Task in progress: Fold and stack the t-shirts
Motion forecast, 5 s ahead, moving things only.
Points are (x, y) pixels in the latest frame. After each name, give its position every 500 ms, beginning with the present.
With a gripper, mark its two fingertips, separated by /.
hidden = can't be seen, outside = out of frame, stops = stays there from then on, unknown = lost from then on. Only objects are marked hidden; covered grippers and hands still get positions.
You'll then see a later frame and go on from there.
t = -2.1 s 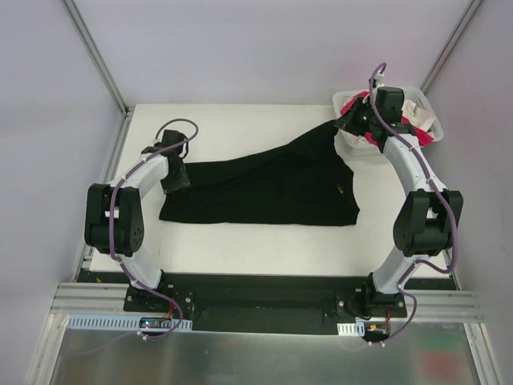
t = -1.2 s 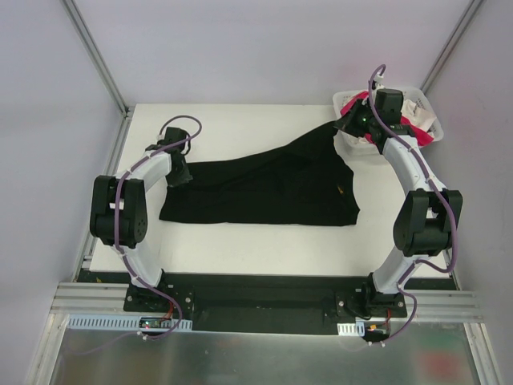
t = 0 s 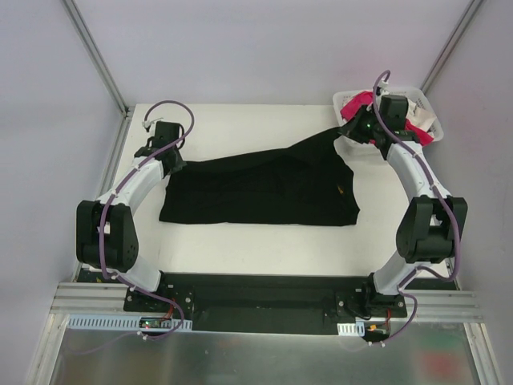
black t-shirt: (271, 187) (270, 183) (267, 179) (265, 176) (264, 175) (261, 168) (258, 164) (256, 164) (256, 165) (253, 172) (250, 176)
robot's left gripper: (173, 167)/(173, 167) (170, 163)/(170, 163) (166, 149)/(166, 149) (165, 145)/(165, 145) (165, 139)/(165, 139) (163, 131)/(163, 131) (156, 131)/(156, 131) (154, 133)/(154, 133) (153, 132)/(153, 132) (157, 136)/(157, 136) (158, 136)/(158, 136)
robot's right gripper: (340, 130)/(340, 130) (347, 119)/(347, 119) (352, 114)/(352, 114) (351, 114)/(351, 114) (348, 108)/(348, 108) (347, 101)/(347, 101) (345, 100)/(345, 100) (342, 99)/(342, 99) (340, 102)/(340, 102) (338, 126)/(338, 126) (329, 141)/(329, 141)

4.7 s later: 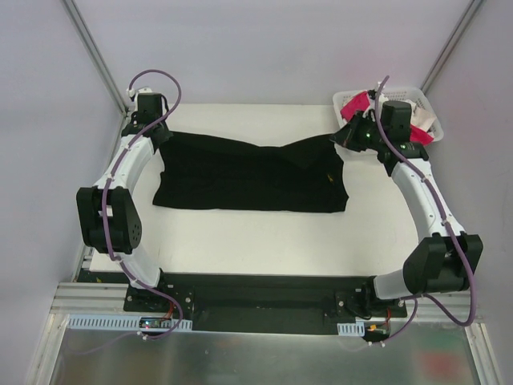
robot's left gripper: (158, 136)/(158, 136) (158, 136)/(158, 136) (163, 143)/(163, 143) (159, 153)/(165, 152) (156, 151)/(161, 150) (154, 146)/(159, 144) (171, 146)/(177, 144) (186, 147)/(192, 146) (237, 164)/(243, 167) (238, 172)/(244, 174) (233, 171)/(239, 173)
robot's right gripper: (331, 136)/(331, 136) (326, 150)/(326, 150) (323, 155)/(323, 155) (321, 156)/(321, 156) (320, 176)/(320, 176) (321, 188)/(322, 188) (328, 178)/(343, 183) (280, 183)/(292, 183) (285, 193)/(296, 193) (292, 184)/(302, 186) (284, 196)/(294, 197)

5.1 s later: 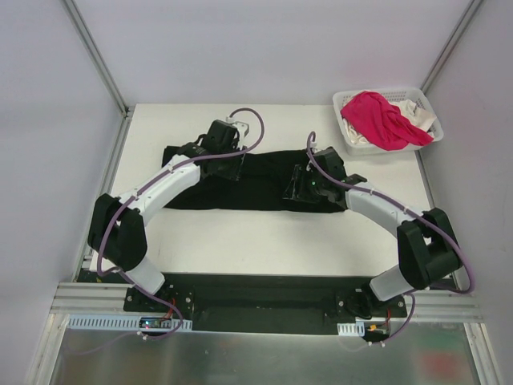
robot's left gripper: (233, 172)/(240, 175) (248, 185)/(254, 188) (260, 194)/(264, 197) (267, 183)/(271, 186) (273, 193)/(277, 196) (275, 190)/(280, 193) (276, 191)/(281, 194) (278, 190)/(282, 193) (290, 188)/(294, 191) stops
robot's right gripper: (284, 196)/(293, 197) (315, 188)/(325, 192) (317, 195)/(326, 198) (314, 198)/(324, 202) (315, 195)/(324, 199) (315, 199)/(317, 200) (321, 189)/(321, 189) (324, 170)/(324, 170) stops

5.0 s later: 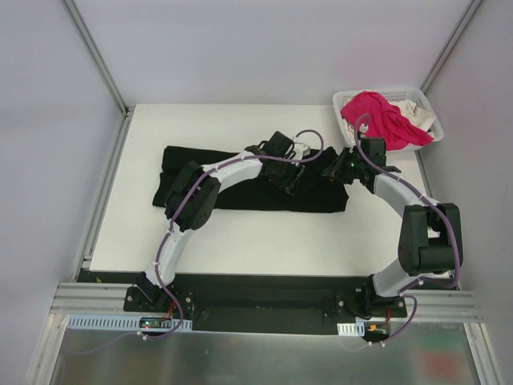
robot's left gripper: (289, 188)/(296, 193) (292, 190)/(292, 190) (288, 188)/(288, 188) (280, 181)/(280, 181) (273, 184)/(273, 184) (275, 195)/(275, 195) (269, 197)/(276, 203) (263, 193)/(277, 202) (264, 161)/(278, 170) (260, 162)/(274, 169) (251, 171)/(265, 176)
robot's right gripper: (323, 173)/(323, 173) (322, 173)/(322, 173) (322, 175)/(322, 175) (321, 182)/(321, 182) (318, 187)/(318, 187) (318, 192)/(318, 192) (316, 196)/(320, 199) (320, 187)/(324, 189) (309, 168)/(312, 169) (296, 161)/(299, 163) (298, 163)/(301, 165)

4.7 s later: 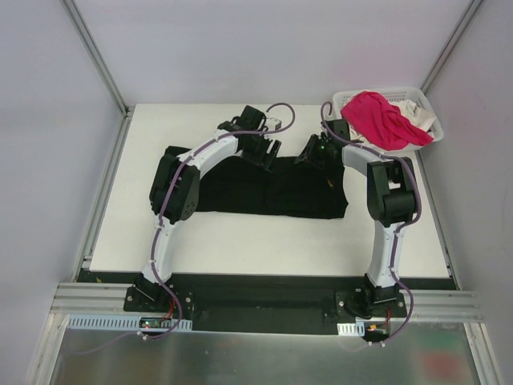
robot's left gripper: (259, 163)/(273, 170) (247, 172)/(261, 177) (240, 170)/(255, 175) (245, 168)/(256, 172) (238, 166)/(248, 170) (231, 167)/(244, 171) (213, 144)/(232, 149) (212, 165)/(230, 169) (213, 170)/(230, 173) (207, 175)/(224, 176) (203, 174)/(219, 173)
robot's right gripper: (295, 162)/(298, 164) (305, 167)/(308, 170) (308, 171)/(312, 174) (295, 171)/(299, 173) (290, 187)/(293, 191) (286, 176)/(290, 181) (293, 149)/(308, 150) (303, 212)/(317, 214) (300, 209)/(314, 213) (297, 202)/(309, 208) (298, 200)/(310, 207)

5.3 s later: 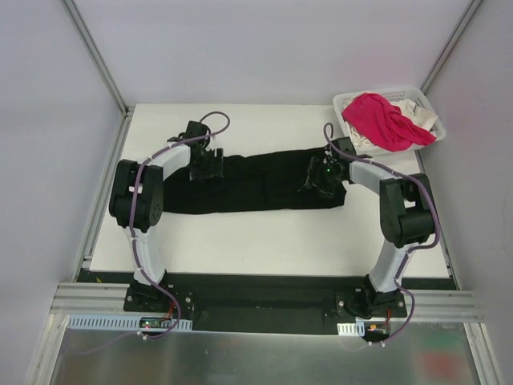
robot's left gripper: (208, 182)/(223, 181) (218, 193)/(234, 190) (217, 190)/(233, 187) (204, 169)/(223, 167) (230, 147)/(246, 149) (237, 165)/(237, 165) (229, 174)/(229, 174) (223, 173)/(223, 173) (197, 174)/(197, 174) (185, 173)/(191, 172) (187, 175)/(187, 175)
robot's right gripper: (299, 190)/(312, 196) (299, 169)/(312, 175) (306, 184)/(321, 189) (315, 175)/(330, 181) (279, 176)/(293, 178) (290, 184)/(290, 184) (307, 188)/(307, 188) (315, 191)/(315, 191) stops

